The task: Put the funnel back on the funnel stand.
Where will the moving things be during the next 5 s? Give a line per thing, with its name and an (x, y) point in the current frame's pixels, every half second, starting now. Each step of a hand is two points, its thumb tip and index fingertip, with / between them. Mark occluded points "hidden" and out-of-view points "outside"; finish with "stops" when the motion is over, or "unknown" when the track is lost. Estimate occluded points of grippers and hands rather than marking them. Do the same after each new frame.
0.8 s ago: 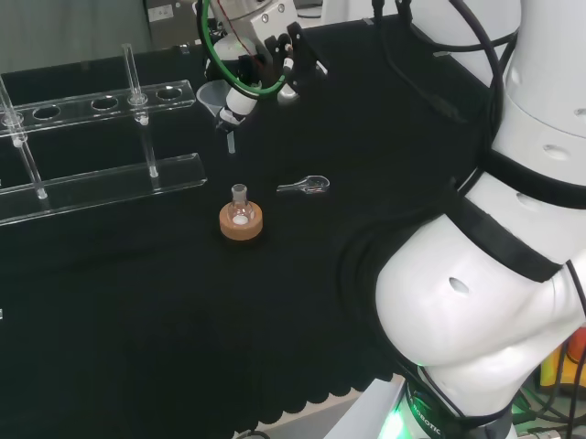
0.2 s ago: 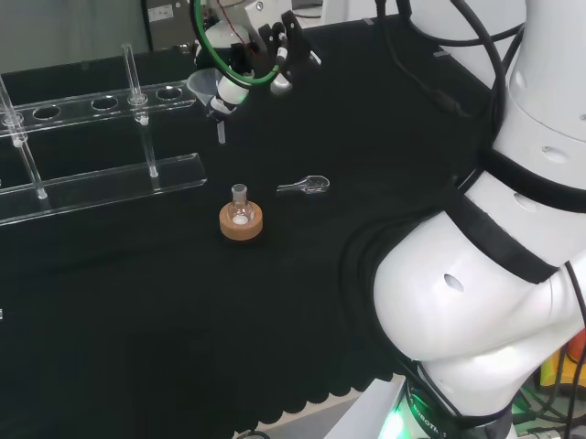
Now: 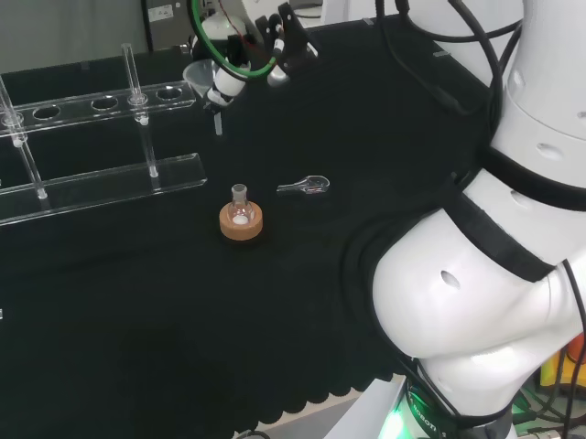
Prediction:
translucent plastic funnel: (206, 88) (210, 56) (199, 31) (187, 28) (171, 34) (166, 39) (165, 44) (166, 51) (168, 60) (168, 66) (166, 80)
five-fingered robot hand: (209, 107)/(206, 84) (212, 75)/(210, 52) (201, 51)/(199, 29) (188, 47)/(187, 26) (174, 53)/(174, 32) (170, 57)/(170, 36) (169, 62)/(170, 41) (171, 69)/(171, 48) (173, 77)/(172, 55) (172, 82)/(171, 59) (171, 86)/(163, 55)

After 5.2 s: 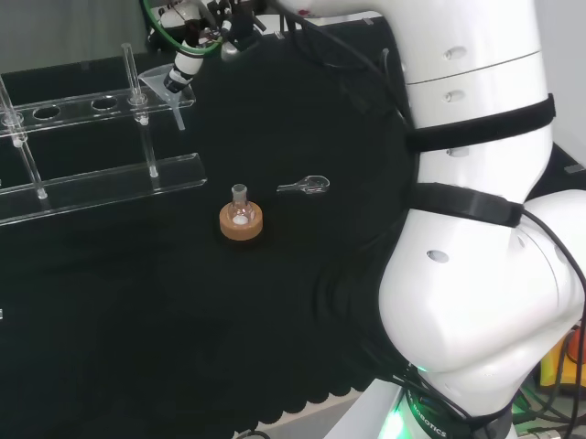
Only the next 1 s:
five-fingered robot hand: (170, 87)/(159, 52) (179, 89)/(165, 48) (187, 92)/(171, 45)

